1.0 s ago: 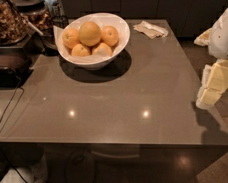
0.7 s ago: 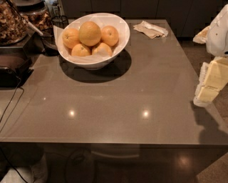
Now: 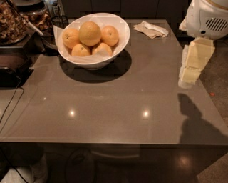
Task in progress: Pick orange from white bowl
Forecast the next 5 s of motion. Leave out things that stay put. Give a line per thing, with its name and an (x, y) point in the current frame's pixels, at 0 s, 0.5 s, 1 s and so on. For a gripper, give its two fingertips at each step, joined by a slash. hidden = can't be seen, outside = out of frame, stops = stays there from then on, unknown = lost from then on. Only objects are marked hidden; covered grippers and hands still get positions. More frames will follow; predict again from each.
white gripper with yellow fingers: (185, 86)/(181, 28) (171, 76)/(169, 22) (167, 73)/(166, 18) (152, 59)/(155, 12) (138, 45)/(142, 4) (132, 43)/(137, 3) (121, 39)/(127, 2) (111, 39)/(116, 3) (104, 40)/(109, 6) (100, 41)/(103, 8) (96, 42)/(99, 11)

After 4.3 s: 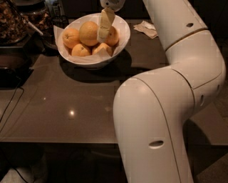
large orange: (90, 34) (90, 34) (90, 34) (90, 34) (90, 34) (90, 33) (90, 31) (89, 27) (89, 25) (89, 22) (93, 24)
white gripper with yellow fingers: (101, 41)/(105, 8) (97, 41)/(100, 10) (93, 42)/(96, 13) (90, 44)/(93, 16) (89, 47)/(93, 19) (90, 45)/(92, 22) (90, 42)/(92, 21) (89, 39)/(91, 18) (89, 37)/(91, 15) (88, 35)/(91, 14) (90, 38)/(94, 15)

